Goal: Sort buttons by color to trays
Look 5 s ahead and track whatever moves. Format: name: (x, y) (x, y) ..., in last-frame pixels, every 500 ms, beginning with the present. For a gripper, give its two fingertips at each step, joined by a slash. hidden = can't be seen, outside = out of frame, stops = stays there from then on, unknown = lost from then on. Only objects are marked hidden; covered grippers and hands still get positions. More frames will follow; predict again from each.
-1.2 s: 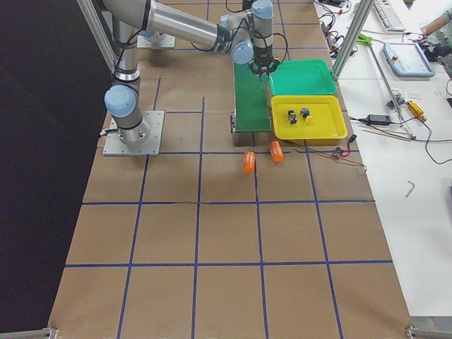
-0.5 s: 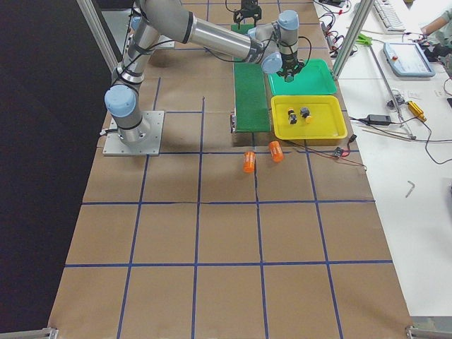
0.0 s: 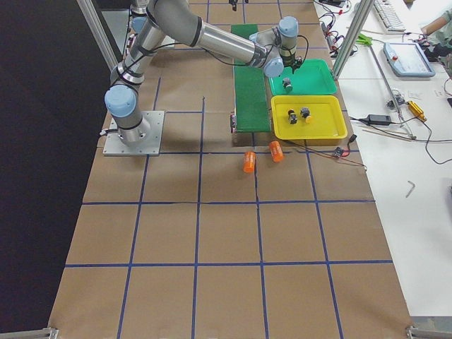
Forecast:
green push button: hidden (249, 54) (249, 58) (249, 64) (250, 70) (250, 76) (251, 82) (257, 77) (269, 72) (297, 73) (301, 77)
robot's left gripper: (245, 6)/(234, 13) outside outside stops
robot's right gripper: (280, 75)/(292, 73) (262, 62)/(280, 61) (243, 51)/(261, 54) (240, 57)/(257, 58) (241, 69)/(258, 68) (241, 78)/(258, 77) (248, 84)/(255, 84) (254, 85)/(260, 84) (269, 72)/(276, 71) (293, 74)/(300, 72) (302, 78)/(309, 76)

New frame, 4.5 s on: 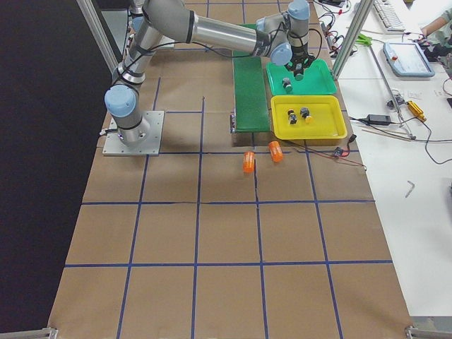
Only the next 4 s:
green push button: (299, 73) (301, 77) (303, 81) stops
robot's right gripper: (294, 74)/(301, 73) (302, 78)/(310, 76) (293, 65)/(311, 63) (273, 49)/(291, 56) (257, 38)/(265, 53) (245, 33)/(249, 48) (232, 38)/(233, 51) (241, 41)/(242, 54) (242, 41)/(243, 55)

